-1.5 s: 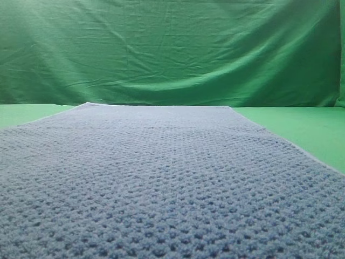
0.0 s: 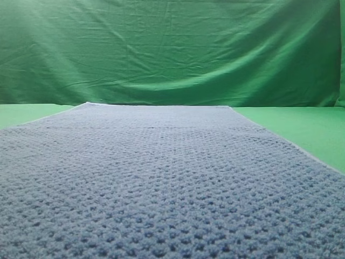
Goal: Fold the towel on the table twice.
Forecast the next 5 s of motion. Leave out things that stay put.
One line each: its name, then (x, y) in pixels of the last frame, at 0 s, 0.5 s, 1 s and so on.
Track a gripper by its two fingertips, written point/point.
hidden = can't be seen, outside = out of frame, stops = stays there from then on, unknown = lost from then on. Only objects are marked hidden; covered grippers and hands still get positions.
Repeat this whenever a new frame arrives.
left gripper: outside outside outside outside outside outside (12, 93)/(2, 96) (25, 101)/(1, 102) (37, 110)/(1, 110) (32, 120)/(4, 118) (29, 123)/(9, 119)
right gripper: outside outside outside outside outside outside (257, 100)/(268, 102) (241, 115)/(275, 116) (228, 127)/(279, 129) (233, 127)/(269, 127) (236, 121)/(258, 119)

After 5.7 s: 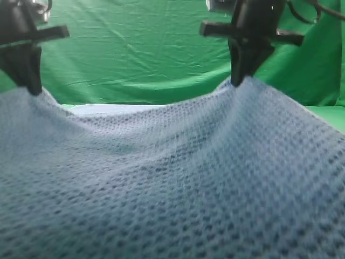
blue knitted towel: (172, 170) (168, 127) (164, 83) (162, 58) (163, 56) (167, 60) (170, 65) (171, 77) (172, 91) (173, 105) (174, 114)
left gripper: (37, 94)/(30, 92) outside outside outside outside outside outside outside outside (32, 64)/(23, 64) (42, 76)/(34, 76)
right gripper: (236, 86)/(243, 84) outside outside outside outside outside outside outside outside (284, 52)/(292, 51) (270, 64)/(277, 63)

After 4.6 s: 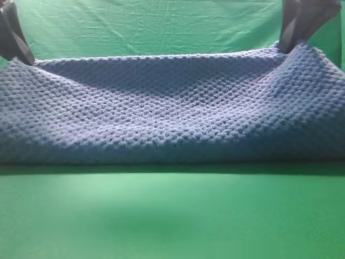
blue knitted towel: (174, 108) (174, 116) (174, 123) (174, 130) stops
left gripper: (32, 64)/(23, 64) (44, 78)/(36, 78) (56, 76)/(34, 83) (69, 63)/(23, 82) outside outside outside outside outside outside outside
right gripper: (284, 52)/(292, 51) (267, 67)/(274, 66) (261, 72)/(283, 71) (261, 70)/(309, 70) outside outside outside outside outside outside outside

